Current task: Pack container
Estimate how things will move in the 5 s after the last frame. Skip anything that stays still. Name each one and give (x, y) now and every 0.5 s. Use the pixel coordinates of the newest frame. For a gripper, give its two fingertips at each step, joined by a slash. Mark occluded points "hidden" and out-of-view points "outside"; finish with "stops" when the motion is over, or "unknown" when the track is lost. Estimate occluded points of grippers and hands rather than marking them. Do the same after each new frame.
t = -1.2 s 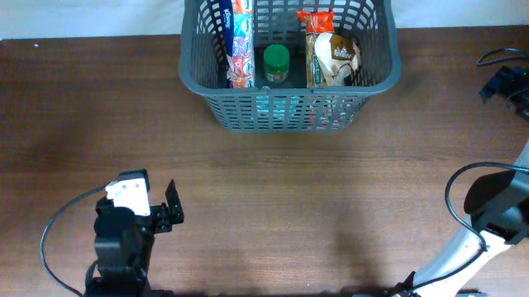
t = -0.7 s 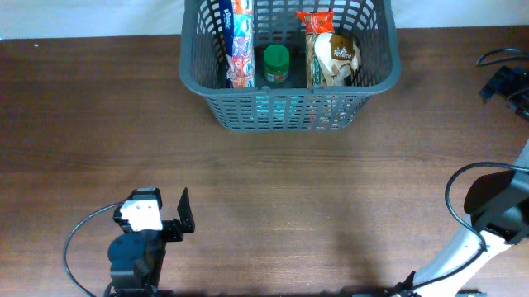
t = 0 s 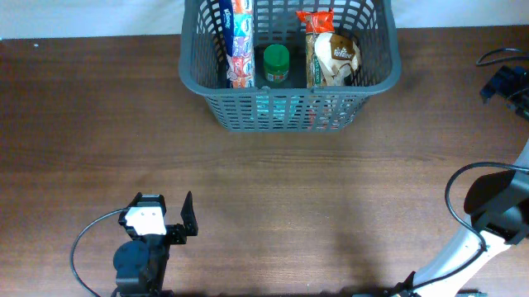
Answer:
robot's right gripper: (490, 104)/outside (490, 99)/outside (462, 34)/(509, 49) (399, 84)/(451, 85) (378, 165)/(426, 160) (374, 180)/(420, 174) stops

